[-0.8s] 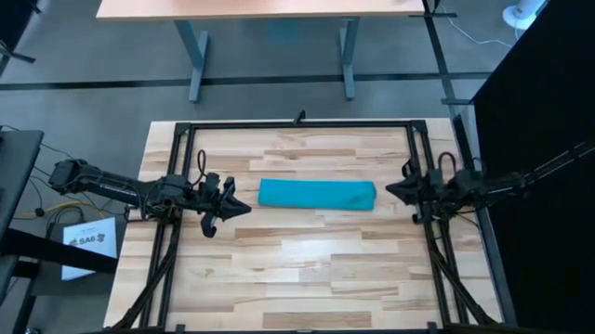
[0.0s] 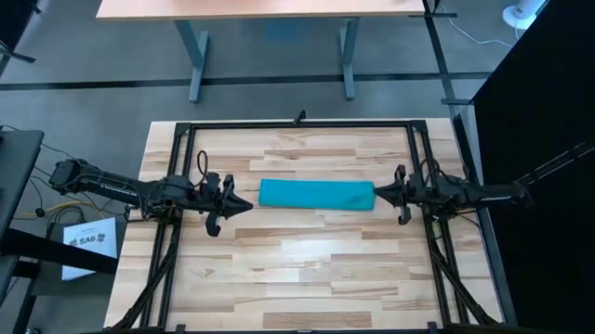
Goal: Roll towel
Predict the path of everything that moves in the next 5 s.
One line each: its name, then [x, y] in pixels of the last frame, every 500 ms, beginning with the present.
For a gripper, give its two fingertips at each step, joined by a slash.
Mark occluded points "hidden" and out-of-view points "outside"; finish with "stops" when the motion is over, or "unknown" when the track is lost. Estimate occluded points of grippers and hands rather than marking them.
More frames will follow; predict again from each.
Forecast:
robot's left gripper: [253, 207]/[253, 207] [255, 196]/[255, 196] [245, 200]/[245, 200] [235, 196]/[235, 196] stops

